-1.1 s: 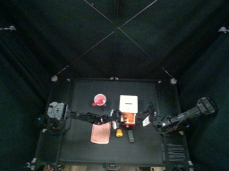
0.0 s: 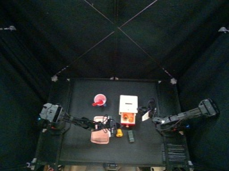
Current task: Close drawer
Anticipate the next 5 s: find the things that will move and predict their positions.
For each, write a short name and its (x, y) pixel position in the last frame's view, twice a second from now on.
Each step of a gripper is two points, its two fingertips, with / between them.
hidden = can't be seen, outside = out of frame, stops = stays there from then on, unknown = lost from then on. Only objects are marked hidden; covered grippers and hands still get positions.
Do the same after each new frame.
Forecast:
small drawer with red front: (128, 119) (128, 119) (128, 119) (128, 119) (128, 119) (128, 119) (128, 119) (128, 117) (128, 113) (128, 110) (128, 109)
left gripper: (123, 126)/(123, 125) (122, 129)/(122, 127) (123, 130)/(122, 129) (124, 130)/(123, 129) (125, 130)/(124, 128) (125, 128)/(125, 127) (126, 127)/(126, 126) (127, 124)/(127, 123) (128, 121)/(128, 120) (129, 117)/(128, 116) (129, 116)/(128, 115)
right gripper: (138, 113)/(137, 108) (141, 107)/(140, 101) (138, 102)/(138, 95) (136, 102)/(136, 95) (134, 102)/(134, 95) (133, 102)/(134, 95) stops

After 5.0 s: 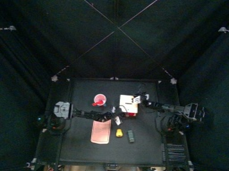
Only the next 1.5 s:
left gripper: (129, 116)/(128, 115) (124, 118)/(124, 117) (120, 120)/(120, 118) (116, 121)/(116, 120)

